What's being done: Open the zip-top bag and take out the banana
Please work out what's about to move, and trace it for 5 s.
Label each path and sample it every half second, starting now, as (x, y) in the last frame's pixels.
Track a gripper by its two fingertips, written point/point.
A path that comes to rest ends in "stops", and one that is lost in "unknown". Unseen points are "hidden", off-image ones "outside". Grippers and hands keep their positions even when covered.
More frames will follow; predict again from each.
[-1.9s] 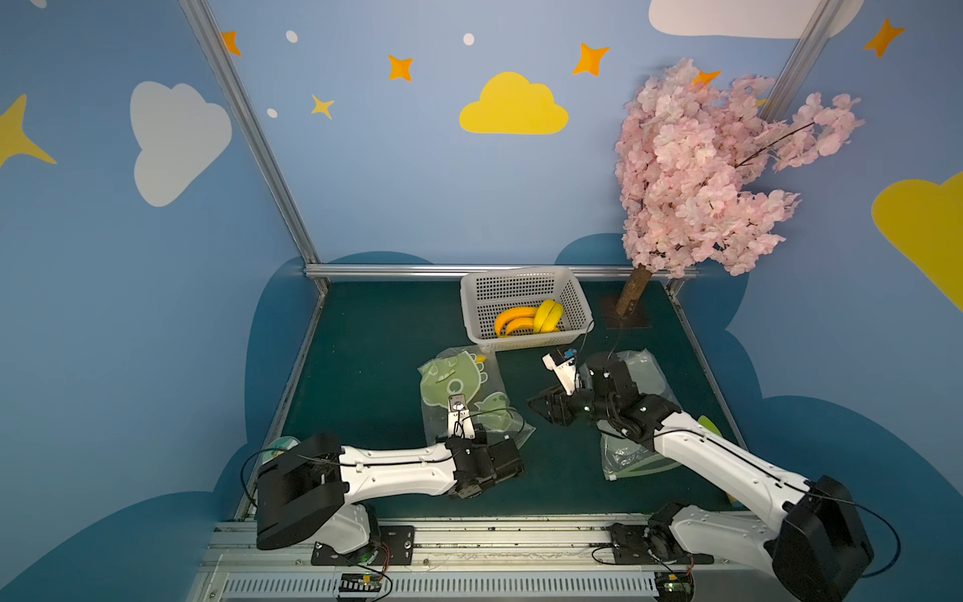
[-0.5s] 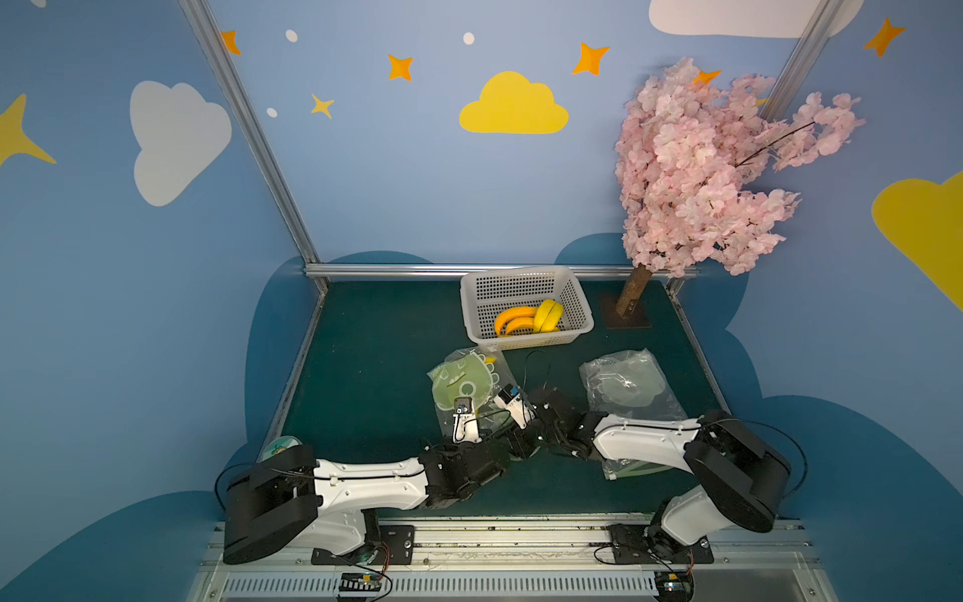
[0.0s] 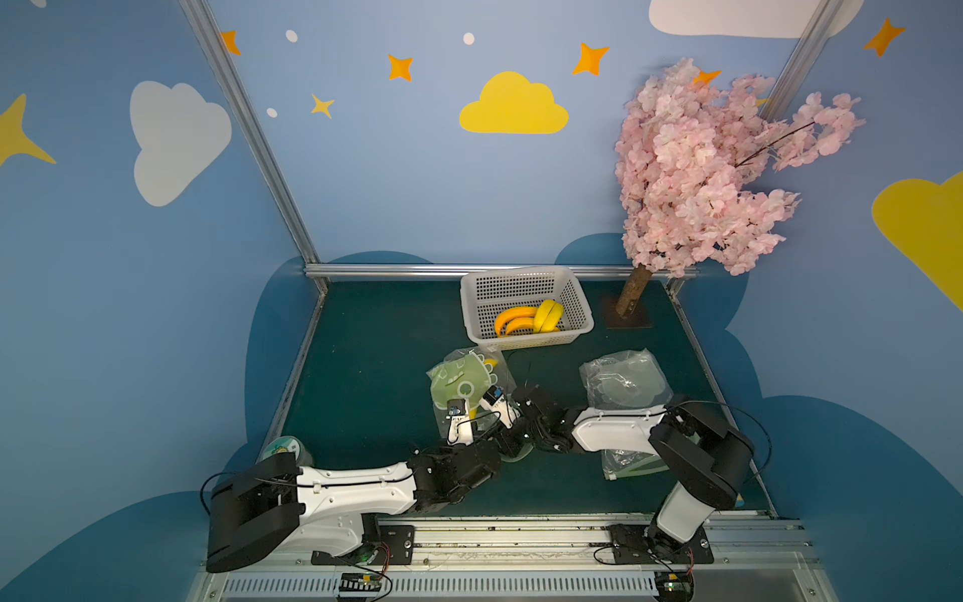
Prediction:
zip-top bag with green print: (476, 400) (474, 400) (471, 400) (475, 401) (477, 403) (477, 403) (477, 403) (477, 403) (467, 399) (458, 394) (455, 389)
yellow banana: (472, 405) (469, 411) (465, 412) (476, 416) (480, 417) (480, 417) (480, 418) (480, 418) (478, 433) (480, 449) (494, 443)
yellow banana: (477, 375) (476, 375) (474, 376) hidden hidden hidden hidden hidden hidden (443, 392) (442, 393)
robot's left gripper: (475, 424)/(475, 424) (473, 426)/(473, 426) (464, 427)/(464, 427) (463, 427)/(463, 427) (469, 424)/(479, 425) (418, 409)/(442, 404) (423, 409)/(444, 400) (450, 396)/(450, 396) (423, 387)/(423, 387) (412, 387)/(412, 387) (414, 379)/(414, 379)
robot's right gripper: (482, 442)/(489, 434) (479, 444)/(482, 440) (483, 447)/(483, 447) (495, 436)/(495, 436) (493, 436)/(493, 436) (500, 445)/(500, 445) (500, 444)/(500, 444) (497, 442)/(497, 442) (497, 449)/(497, 449) (504, 470)/(504, 470) (520, 484)/(520, 484)

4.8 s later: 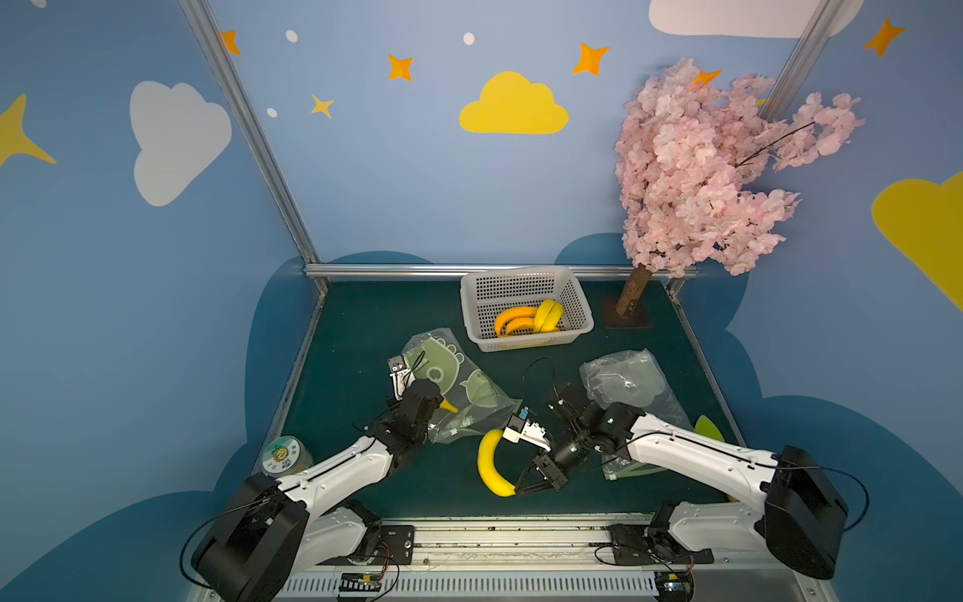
yellow banana: (491, 464) (500, 411) (510, 359) (518, 317) stops
yellow banana: (439, 393) (446, 394) (453, 395) (459, 395) (459, 393) (459, 391) stops
robot's left gripper: (413, 378)/(413, 378) (414, 384)/(414, 384) (419, 388)/(419, 388) (417, 389)/(417, 389) (416, 393)/(416, 393) (417, 392)/(417, 392) (416, 393)/(416, 393) (407, 396)/(428, 389) (462, 400)/(477, 405) (480, 418)/(494, 427) (476, 432)/(487, 440)
robot's right gripper: (517, 493)/(517, 493) (538, 408)/(538, 408) (521, 328)/(521, 328) (523, 373)/(533, 364) (512, 435)/(517, 425) (493, 421)/(497, 413) (494, 427)/(498, 419) (493, 436)/(497, 429) stops

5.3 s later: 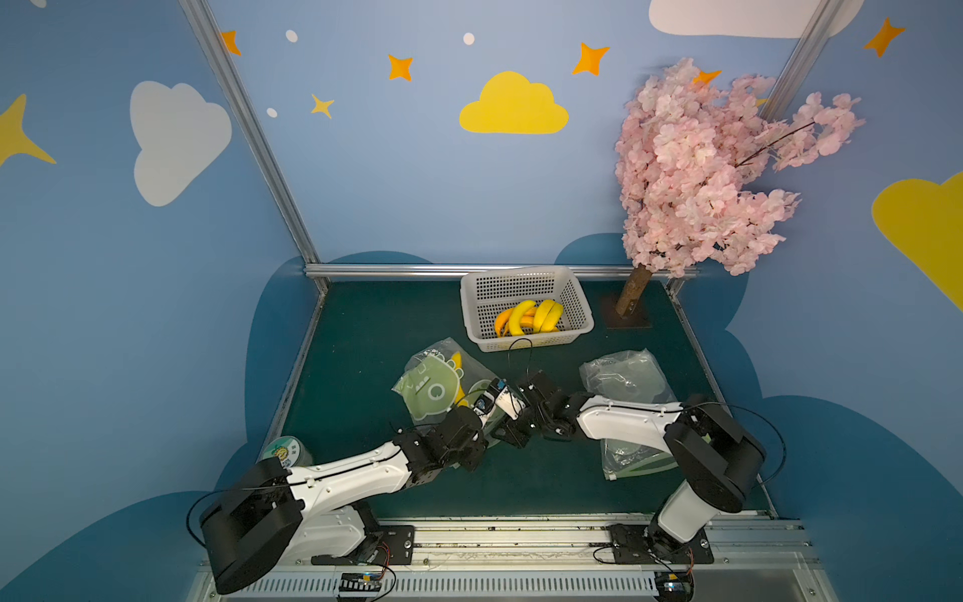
zip-top bag with green print: (450, 396) (451, 392) (450, 391) (445, 391) (443, 402) (441, 415) (439, 421) (436, 427) (439, 417) (442, 397) (448, 391)
yellow banana: (457, 384) (459, 382) (459, 381) (451, 387) (449, 400) (447, 414) (438, 413) (429, 412) (432, 399) (441, 385) (447, 385)
robot's left gripper: (481, 435)/(482, 436) (480, 425)/(480, 425) (476, 421)/(476, 421) (479, 422)/(479, 422) (481, 426)/(481, 426) (497, 439)/(497, 440) (424, 409)/(443, 412) (361, 423)/(381, 408) (387, 407)/(396, 399) (398, 370)/(398, 370) (406, 369)/(406, 369)
robot's right gripper: (491, 434)/(496, 428) (492, 431)/(497, 424) (489, 434)/(494, 426) (478, 423)/(487, 404) (477, 427)/(485, 403) (475, 439)/(480, 412) (471, 451)/(475, 424) (465, 452)/(467, 425) (455, 447)/(457, 420) (459, 430)/(466, 403) (459, 412)/(468, 386)

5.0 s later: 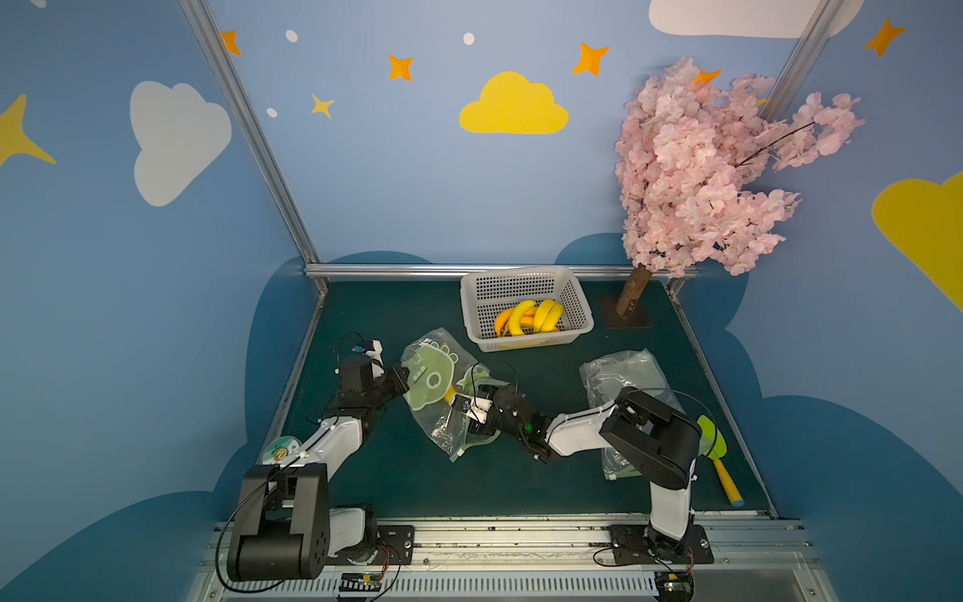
yellow banana: (447, 385) (447, 387) (447, 388) (447, 389) (451, 393) (471, 393) (486, 357) (501, 320) (504, 307) (487, 318) (487, 318)
robot's left gripper: (406, 369)/(406, 369) (410, 368)/(410, 368) (412, 364)/(412, 364) (412, 362)/(412, 362) (405, 359)/(405, 359) (391, 353)/(391, 353) (377, 349)/(377, 349) (368, 365)/(396, 350) (376, 360)/(412, 351) (364, 367)/(403, 363) (381, 364)/(417, 369)
robot's right gripper: (459, 412)/(468, 386) (459, 410)/(464, 389) (461, 413)/(464, 395) (462, 406)/(462, 401) (468, 412)/(469, 408) (482, 417)/(483, 414) (517, 452)/(518, 448) (518, 338)/(521, 336) (507, 323)/(520, 317) (563, 337)/(593, 320) (612, 379)/(645, 377)

